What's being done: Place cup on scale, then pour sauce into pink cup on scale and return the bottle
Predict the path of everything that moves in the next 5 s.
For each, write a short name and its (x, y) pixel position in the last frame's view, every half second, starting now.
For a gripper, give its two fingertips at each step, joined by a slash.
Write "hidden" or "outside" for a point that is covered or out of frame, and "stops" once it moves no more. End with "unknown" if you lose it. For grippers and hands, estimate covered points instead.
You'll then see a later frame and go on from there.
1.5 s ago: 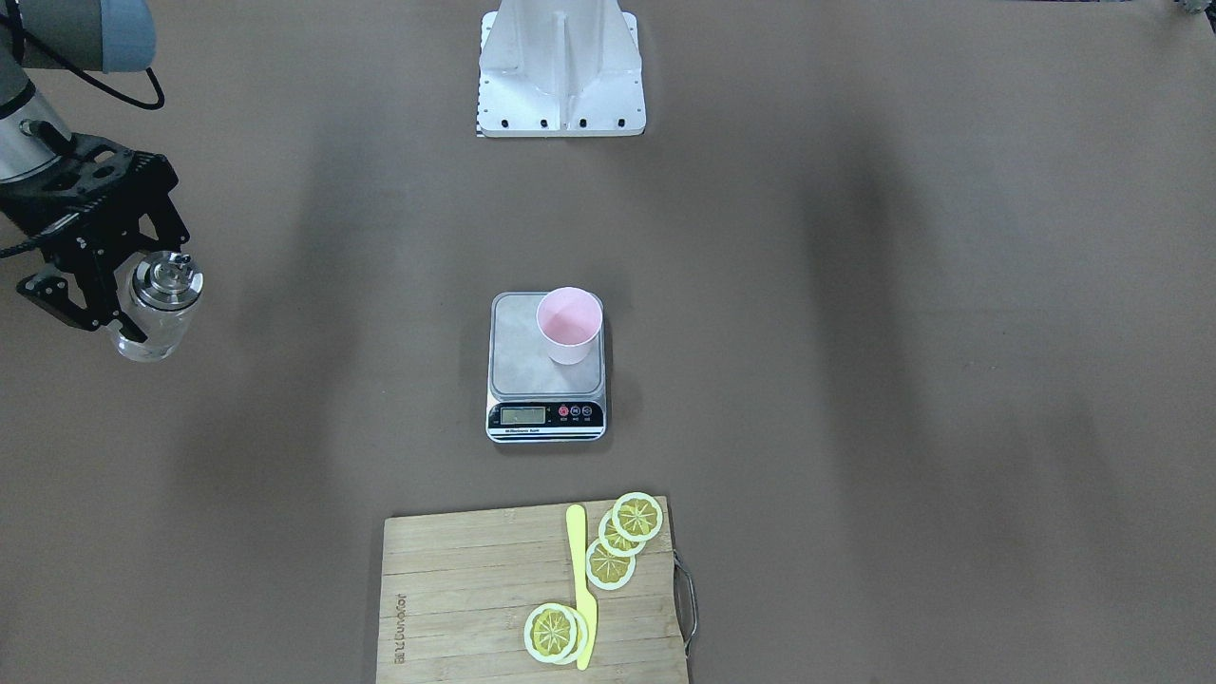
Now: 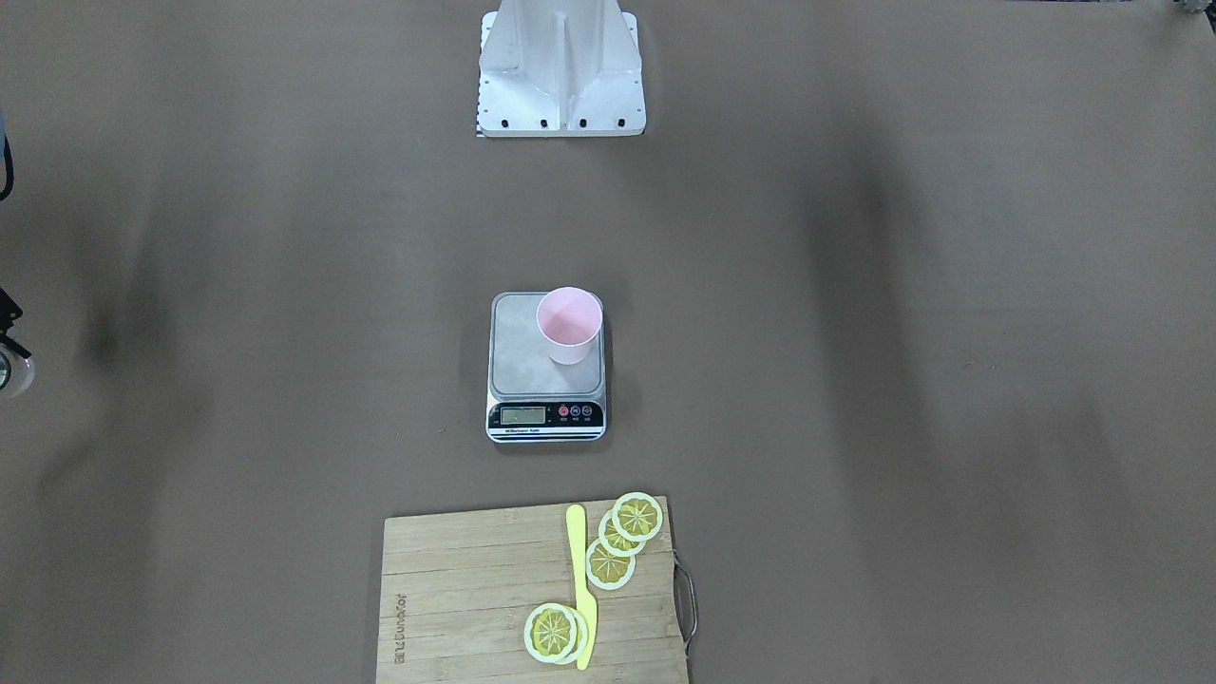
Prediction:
clear glass sauce bottle with metal spout: (4, 372) (7, 377) (9, 383) (9, 400) (8, 417) (20, 420) (44, 410) (67, 400) (79, 394) (86, 390) (93, 385)
robot's right gripper: (20, 356)/outside (13, 370)/outside (20, 379)/outside (6, 401)/outside (14, 417)/outside (44, 411)/outside (82, 404)/(28, 448) (102, 386)/(54, 432) (112, 377)/(69, 424) (118, 373)/(78, 420) (121, 369)/(83, 416)

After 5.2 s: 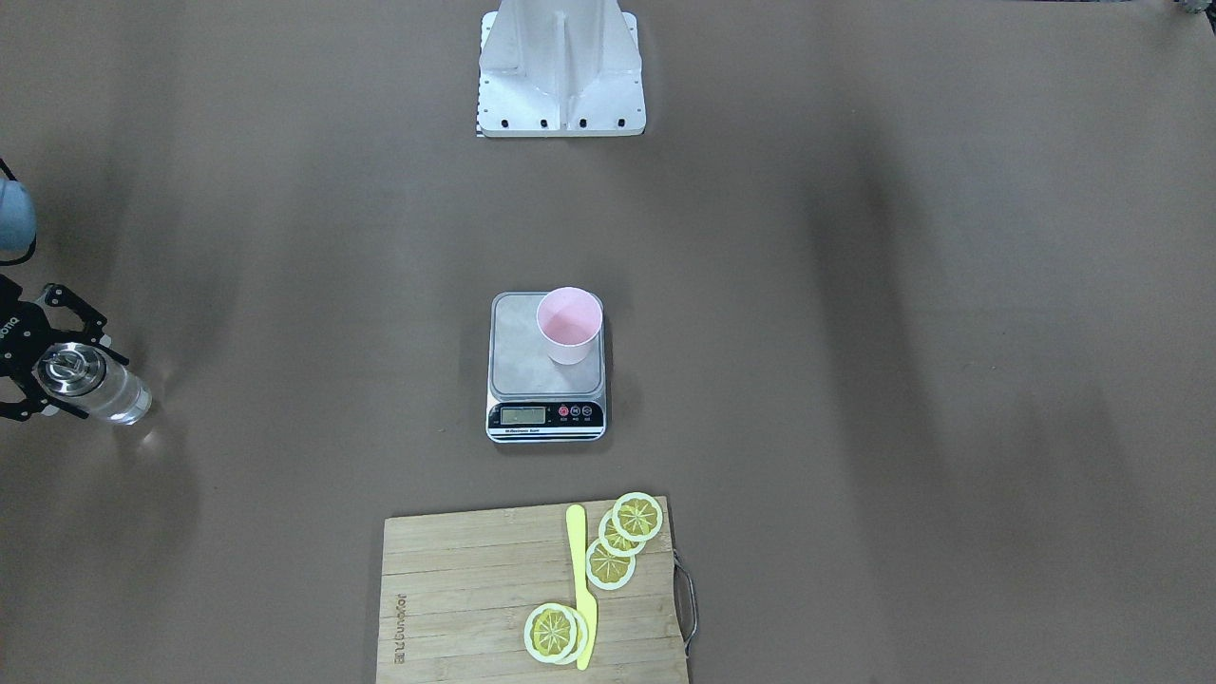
clear glass sauce bottle with metal spout: (95, 384) (96, 383) (97, 382) (95, 382) (93, 380) (92, 377) (89, 372) (85, 367) (82, 364) stops
robot's right gripper: (122, 367)/(85, 414) (124, 363)/(89, 410) (122, 365)/(87, 411) (120, 366)/(85, 412) (118, 364)/(85, 410) (116, 362)/(83, 408) (113, 355)/(81, 401) (110, 349)/(79, 395) (105, 343)/(74, 389) (97, 340)/(65, 385) (95, 339)/(64, 385)

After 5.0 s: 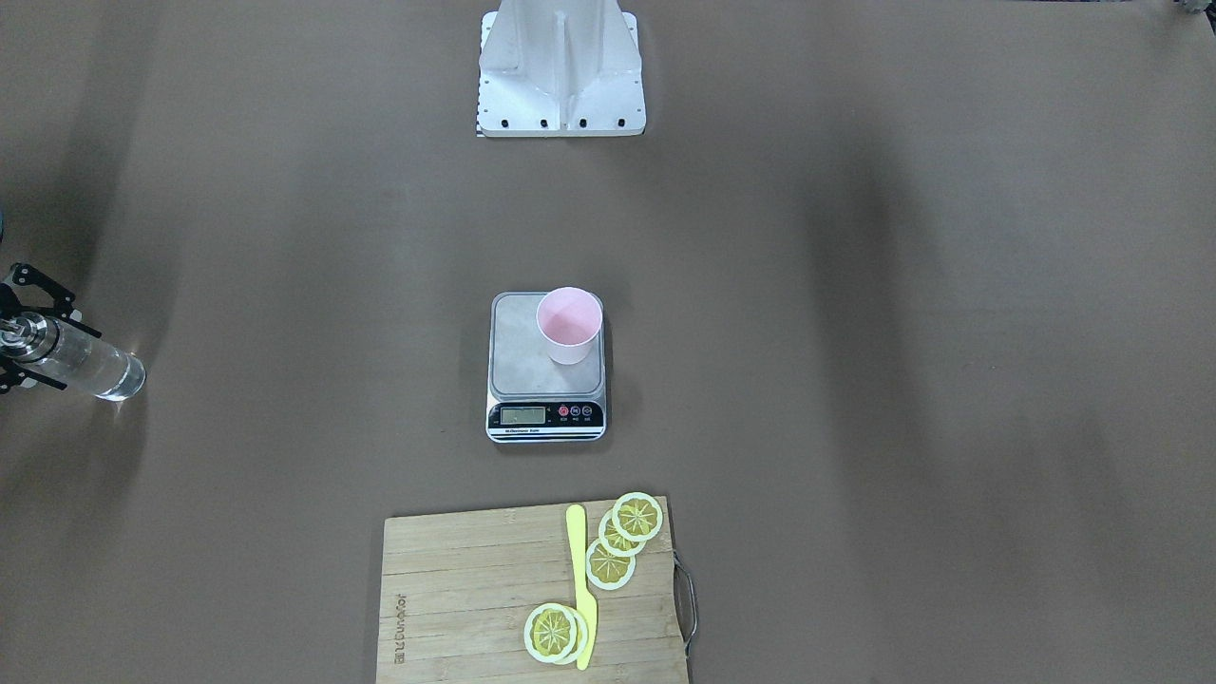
robot's right gripper: (95, 339)/(64, 385) (95, 340)/(63, 385) (95, 341)/(63, 386) (93, 330)/(48, 394) (78, 326)/(31, 391) (52, 309)/(5, 374) (13, 302)/outside outside outside outside outside

